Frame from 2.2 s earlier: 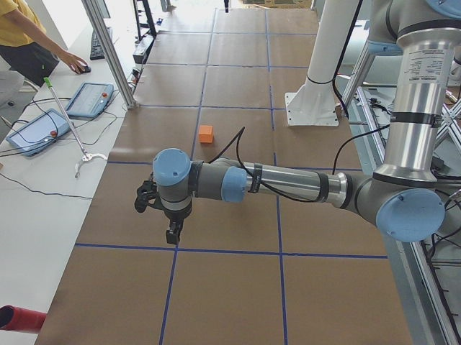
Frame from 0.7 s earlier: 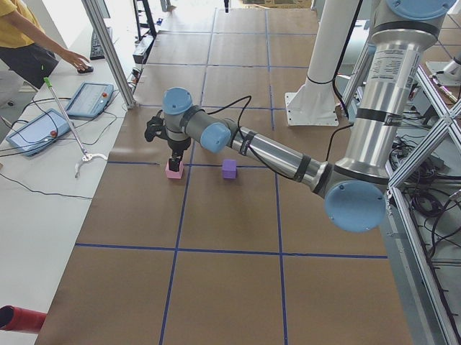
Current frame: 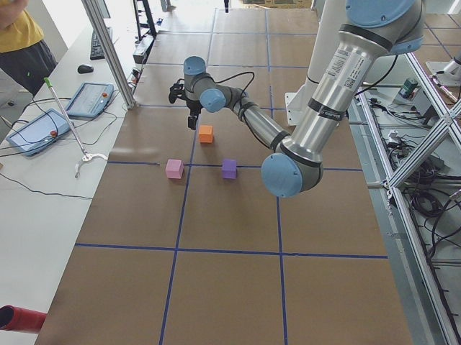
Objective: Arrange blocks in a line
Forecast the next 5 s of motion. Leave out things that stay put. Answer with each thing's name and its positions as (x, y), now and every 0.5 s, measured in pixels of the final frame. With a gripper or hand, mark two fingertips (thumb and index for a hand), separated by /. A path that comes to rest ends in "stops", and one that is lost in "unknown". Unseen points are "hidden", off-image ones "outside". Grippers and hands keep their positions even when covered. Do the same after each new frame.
orange block: (206, 134) (206, 134) (206, 134) (206, 134) (206, 134) (204, 133) (198, 130) (192, 128) (196, 147) (200, 164) (200, 168)
left gripper: (192, 129)/(193, 124) (197, 132)/(198, 127) (202, 135)/(203, 129) (206, 137)/(207, 131) (205, 139)/(206, 133) (202, 139)/(204, 133) (196, 135)/(198, 129) (191, 133)/(193, 126) (195, 152)/(196, 145) (198, 169)/(200, 162) (199, 173)/(200, 166)

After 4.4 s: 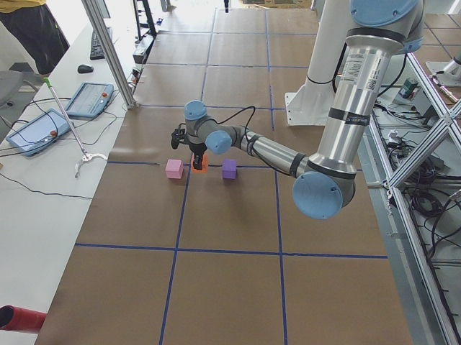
left gripper: (198, 169)/(200, 162) (199, 173)/(200, 166) (199, 175)/(201, 168) (201, 175)/(202, 168) (202, 175)/(203, 167) (202, 175)/(203, 167) (199, 174)/(201, 166) (196, 173)/(199, 165) (194, 167)/(196, 160) (190, 164)/(192, 157) (173, 184)/(176, 176)
human hand on the left: outside outside (48, 75)/(44, 82) (48, 75)/(45, 80) (48, 75)/(45, 80) outside outside (7, 0)/(11, 3) outside outside outside
human hand on the right: outside outside outside outside outside outside outside outside outside (50, 18)/(53, 20) (62, 17)/(65, 19)

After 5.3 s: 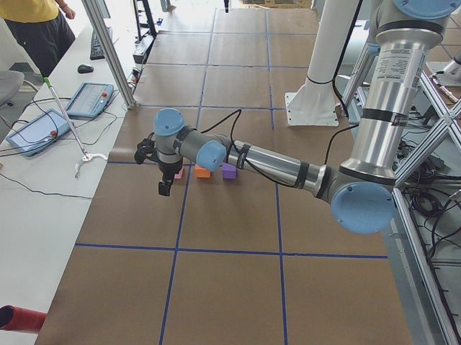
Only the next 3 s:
left gripper: (164, 195)/(167, 187) (164, 221)/(168, 212) (167, 243)/(170, 233) (175, 256)/(177, 246) (176, 260)/(178, 250) (174, 258)/(176, 248) (173, 257)/(175, 247)
human hand on the right: (68, 17)/(72, 19) (73, 20)/(77, 22) (71, 25)/(74, 27) (54, 33)/(57, 35) (50, 38)/(53, 40) (51, 41)/(54, 43) (51, 43)/(55, 45)

